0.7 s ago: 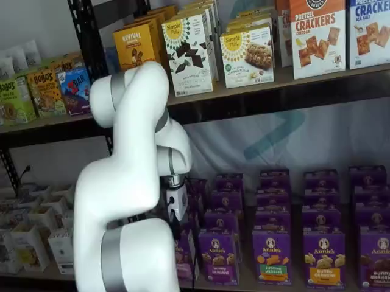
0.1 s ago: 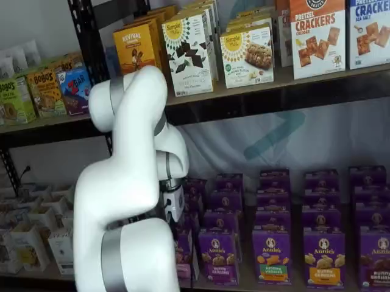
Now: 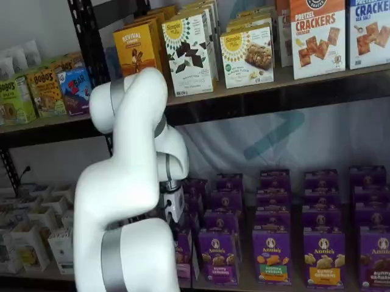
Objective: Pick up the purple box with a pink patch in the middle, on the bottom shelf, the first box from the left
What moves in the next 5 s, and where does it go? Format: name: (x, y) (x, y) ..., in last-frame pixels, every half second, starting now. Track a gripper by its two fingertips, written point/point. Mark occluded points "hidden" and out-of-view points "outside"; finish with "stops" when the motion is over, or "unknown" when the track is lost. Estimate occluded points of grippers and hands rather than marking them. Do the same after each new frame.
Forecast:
gripper: (174, 238)/(181, 220) (177, 240)/(183, 223) (180, 245)/(186, 228) (181, 250)/(187, 232) (181, 251)/(186, 236) (181, 250)/(186, 237) (181, 249)/(185, 237) (181, 248)/(185, 239) (183, 247)/(185, 240) (182, 249)/(184, 241) (176, 250)/(179, 242)

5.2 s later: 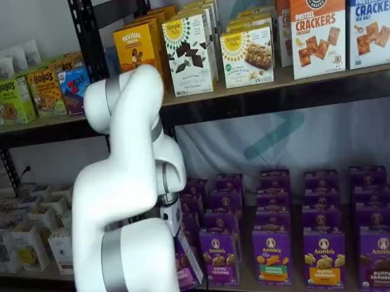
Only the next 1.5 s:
purple box with pink patch: (172, 260) (170, 260) (168, 263) (166, 266)

